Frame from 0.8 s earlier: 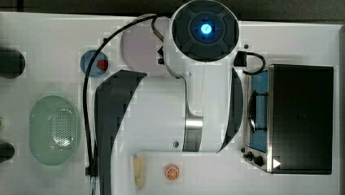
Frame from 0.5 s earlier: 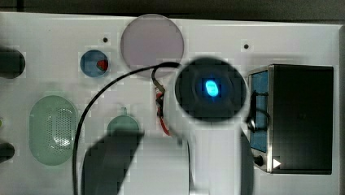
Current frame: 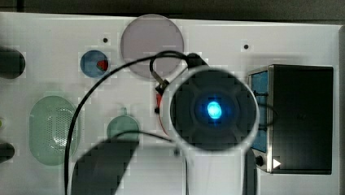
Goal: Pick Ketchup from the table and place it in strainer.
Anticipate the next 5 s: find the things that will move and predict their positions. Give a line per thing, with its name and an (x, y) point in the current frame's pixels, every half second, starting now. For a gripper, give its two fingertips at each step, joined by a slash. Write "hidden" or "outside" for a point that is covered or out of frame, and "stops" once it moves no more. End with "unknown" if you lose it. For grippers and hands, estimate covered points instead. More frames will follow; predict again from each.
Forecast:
red ketchup bottle: (165, 112) hidden hidden (165, 112) (166, 112) (167, 111) (168, 111) (168, 109) (150, 110) (114, 118) (77, 126)
gripper: (197, 124)/(170, 96) (188, 111)/(161, 101) (184, 105)/(156, 108) (181, 117)/(157, 121) (181, 116)/(158, 119) (178, 116)/(159, 119) (175, 117)/(161, 119) (181, 123)/(163, 126) (167, 115)/(145, 119) (120, 129)/(101, 130) (71, 138)/(52, 140)

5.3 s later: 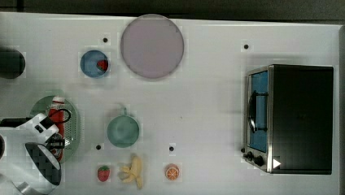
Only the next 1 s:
red ketchup bottle: (56, 130) (60, 130) (64, 131)
gripper: (59, 143)/(39, 144) (61, 144)/(37, 142) (69, 140)/(43, 137)

